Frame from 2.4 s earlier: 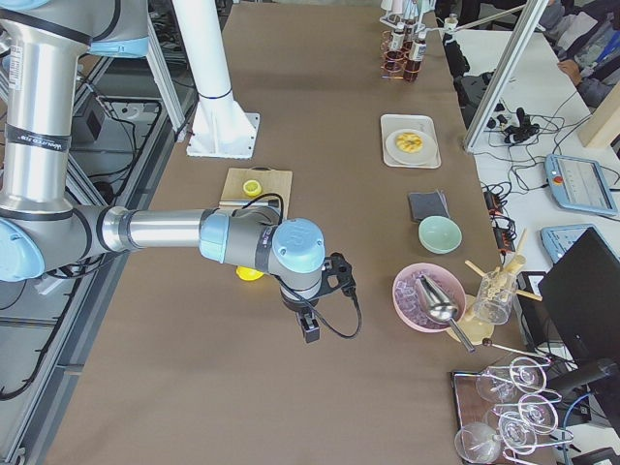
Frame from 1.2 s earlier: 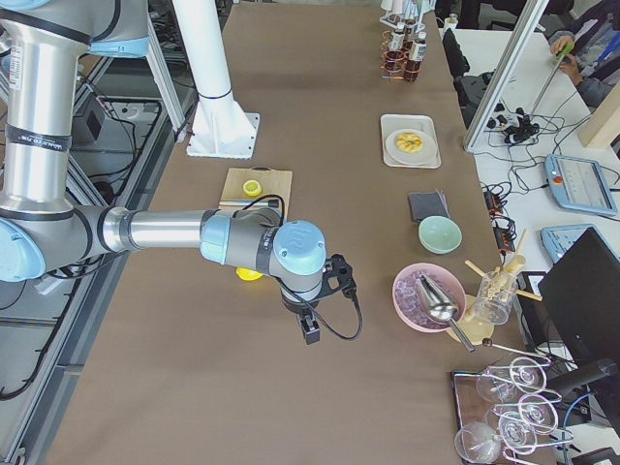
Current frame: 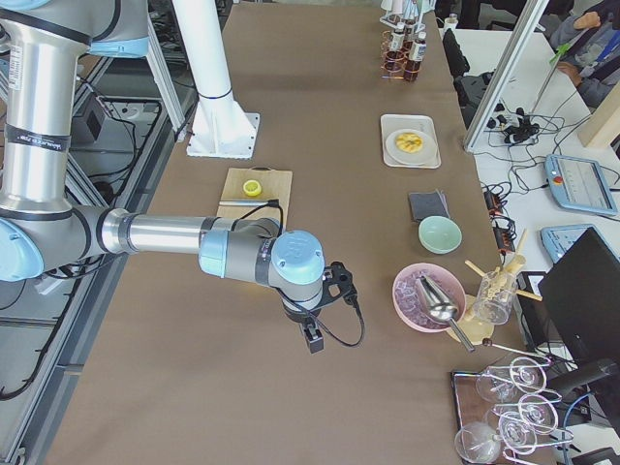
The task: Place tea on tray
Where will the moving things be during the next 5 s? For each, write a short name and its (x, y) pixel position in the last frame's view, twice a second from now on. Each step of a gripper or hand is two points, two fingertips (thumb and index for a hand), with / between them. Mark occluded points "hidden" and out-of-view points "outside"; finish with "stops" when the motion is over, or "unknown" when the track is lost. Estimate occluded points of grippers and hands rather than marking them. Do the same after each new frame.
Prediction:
hand on the left: (579, 26)/(573, 26) (562, 41)/(552, 43) (561, 42)/(551, 44) (562, 42)/(552, 45) (562, 42)/(552, 45) (563, 42)/(553, 45) (567, 40)/(558, 42) (571, 38)/(562, 39) stops
robot's left gripper: outside outside outside outside outside outside outside (376, 8)/(375, 15) (390, 18)/(389, 27) (394, 21)/(392, 31) (395, 24)/(393, 33)
robot's right gripper: (298, 308)/(312, 342) (295, 314)/(309, 349) (292, 316)/(305, 352) (292, 317)/(303, 352) (295, 313)/(307, 349) (311, 296)/(323, 329) (313, 287)/(326, 320) (322, 275)/(335, 306) (327, 269)/(340, 300) (329, 263)/(341, 294) (330, 256)/(341, 287)

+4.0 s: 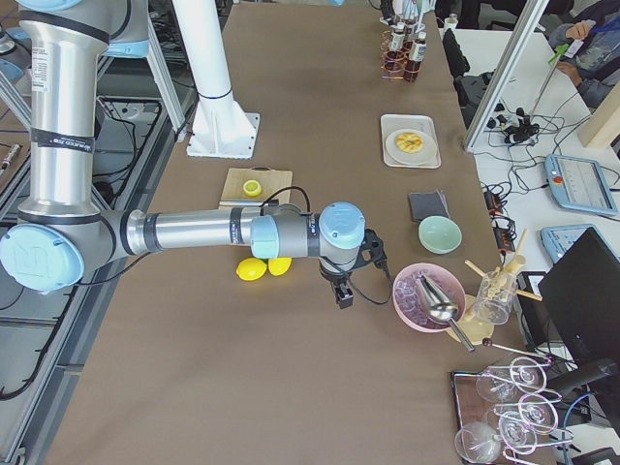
tea bottle with white cap: (394, 48) (394, 48) (394, 48) (394, 48) (394, 48) (397, 32) (400, 16) (392, 18) (382, 25) (354, 70) (340, 91)
robot's left gripper: (390, 18)/(388, 27) (394, 21)/(392, 31) (395, 24)/(393, 33) (397, 24)/(396, 32) (398, 25)/(397, 31) (400, 25)/(400, 28) outside outside outside (357, 43)/(359, 48) (334, 76)/(336, 80)
robot's right gripper: (327, 269)/(340, 300) (329, 264)/(341, 295) (330, 256)/(341, 288) (332, 249)/(343, 281) (332, 249)/(343, 281) (331, 251)/(342, 282) (332, 251)/(342, 282) (335, 247)/(345, 279) (354, 219)/(364, 248) (369, 173)/(377, 199) (365, 144)/(371, 167)

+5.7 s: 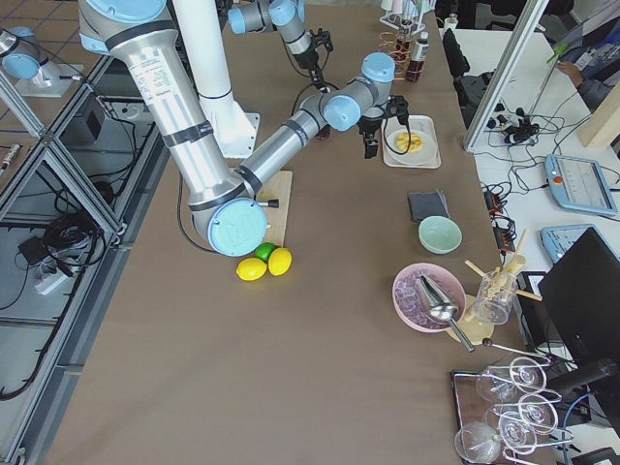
tea bottle with white cap: (320, 119) (320, 119) (320, 119) (320, 119) (320, 119) (320, 119) (320, 119) (320, 119) (320, 119) (321, 117) (332, 109)
robot's left gripper: (322, 91)/(323, 95) (321, 93)/(322, 97) (320, 90)/(321, 98) (329, 67)/(329, 80) (348, 45)/(346, 57) (356, 39)/(353, 51) stops
robot's right gripper: (362, 135)/(367, 157) (360, 134)/(365, 156) (359, 126)/(364, 147) (351, 104)/(353, 126) (332, 93)/(330, 112) (318, 89)/(313, 107) (315, 90)/(311, 105) (321, 91)/(318, 104) (321, 93)/(320, 102) (322, 94)/(321, 100) (332, 85)/(332, 91)

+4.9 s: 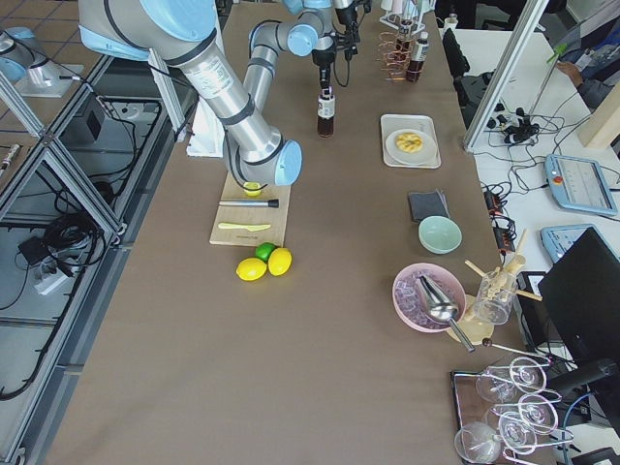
tea bottle with white cap: (325, 112) (356, 99) (383, 96) (401, 100) (409, 104) stops
reacher stick with green handle: (544, 82) (544, 82) (544, 82) (544, 82) (544, 82) (544, 82) (544, 82) (543, 82) (542, 82) (537, 79) (532, 76)
hand on the left: outside outside outside outside outside outside (563, 32)/(555, 34) (560, 40)/(552, 42) (557, 47)/(548, 50) stops
robot's left gripper: (355, 44)/(353, 55) (351, 28)/(347, 38) (344, 9)/(339, 18) (341, 3)/(337, 11) (341, 3)/(337, 10) (341, 3)/(337, 10) (339, 3)/(336, 10) (340, 1)/(336, 8) outside outside outside
robot's right gripper: (328, 88)/(327, 93) (352, 73)/(352, 78) (386, 70)/(387, 75) (409, 72)/(409, 77) (414, 80)/(414, 86) (414, 80)/(414, 86) (414, 70)/(414, 82) (412, 70)/(415, 85) (413, 106)/(418, 125) (387, 157)/(393, 182) (360, 224)/(372, 252)

